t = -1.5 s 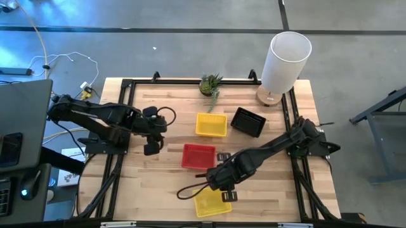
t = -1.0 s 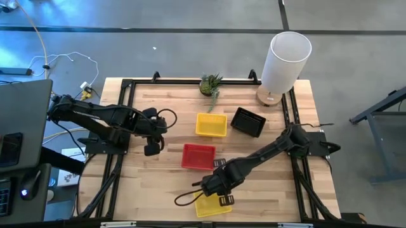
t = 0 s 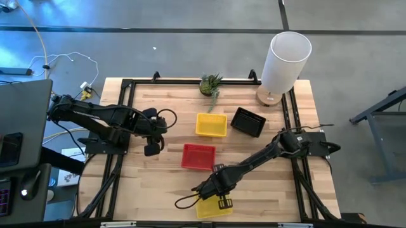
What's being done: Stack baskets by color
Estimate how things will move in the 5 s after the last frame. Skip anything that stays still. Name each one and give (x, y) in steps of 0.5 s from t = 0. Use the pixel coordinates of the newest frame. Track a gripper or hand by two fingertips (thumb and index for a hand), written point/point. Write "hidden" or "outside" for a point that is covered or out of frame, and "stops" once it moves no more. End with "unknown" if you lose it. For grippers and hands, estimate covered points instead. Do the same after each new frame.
yellow plastic basket: (214, 203) (212, 180) (210, 156) (208, 132) (210, 125) (211, 120) stops
robot's right gripper: (220, 190)/(220, 189) (221, 183)/(221, 183) (218, 155)/(218, 155) (216, 123)/(216, 123) (218, 110)/(218, 110) (221, 113)/(221, 113) (223, 115)/(223, 115) (223, 116)/(223, 114) (226, 119)/(226, 115) (219, 133)/(219, 129) (216, 139)/(216, 135)

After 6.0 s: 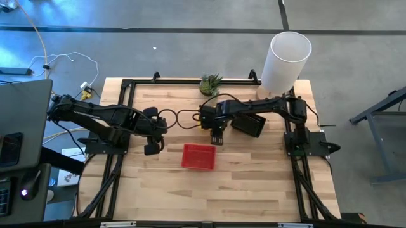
robot's left gripper: (163, 131)/(163, 136) (163, 131)/(163, 136) (163, 131)/(163, 137) (163, 131)/(163, 137) (163, 131)/(163, 137) (163, 131)/(163, 137) (163, 131)/(163, 137) (165, 131)/(165, 137) (165, 131)/(165, 137) (165, 133)/(165, 138) (165, 140)/(165, 145)
robot's right gripper: (213, 136)/(213, 133) (206, 135)/(207, 131) (213, 138)/(213, 134) (226, 146)/(226, 142) (236, 148)/(236, 144) (247, 153)/(248, 149) (252, 148)/(253, 144) (249, 145)/(251, 142) (254, 138)/(256, 134) (256, 134)/(258, 131) (252, 136)/(254, 133)

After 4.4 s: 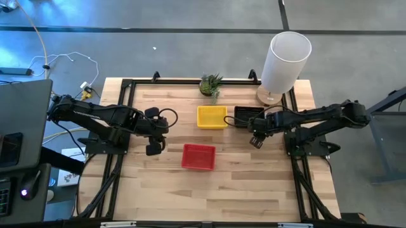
red plastic basket: (199, 156) (199, 156) (199, 156) (200, 156) (202, 156) (208, 154) stops
robot's left gripper: (165, 131)/(165, 137) (164, 138)/(165, 143) (170, 147)/(170, 152) (176, 155)/(176, 160) (182, 159)/(183, 164) (191, 155)/(191, 160) (193, 151)/(193, 155) (184, 152)/(183, 156) (181, 153)/(180, 157) (172, 146)/(171, 149) (164, 143)/(163, 147)
robot's right gripper: (256, 134)/(258, 131) (253, 136)/(255, 133) (251, 135)/(253, 132) (250, 137)/(252, 133) (249, 138)/(252, 134) (249, 138)/(251, 134) (249, 138)/(251, 135) (247, 146)/(248, 143) (245, 149)/(246, 145) (252, 139)/(252, 134) (261, 135)/(260, 131)

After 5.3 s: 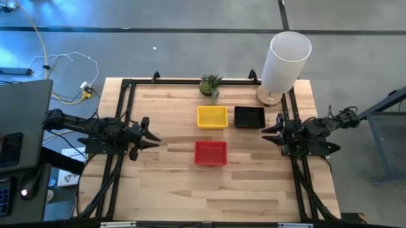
human hand: outside outside outside outside outside outside outside outside (3, 197)/(17, 184) (13, 196)/(25, 179) (13, 196)/(25, 180)
robot's right gripper: (262, 136)/(261, 132) (258, 140)/(257, 136) (263, 155)/(260, 150) (261, 152)/(259, 148) (259, 148)/(258, 144) stops

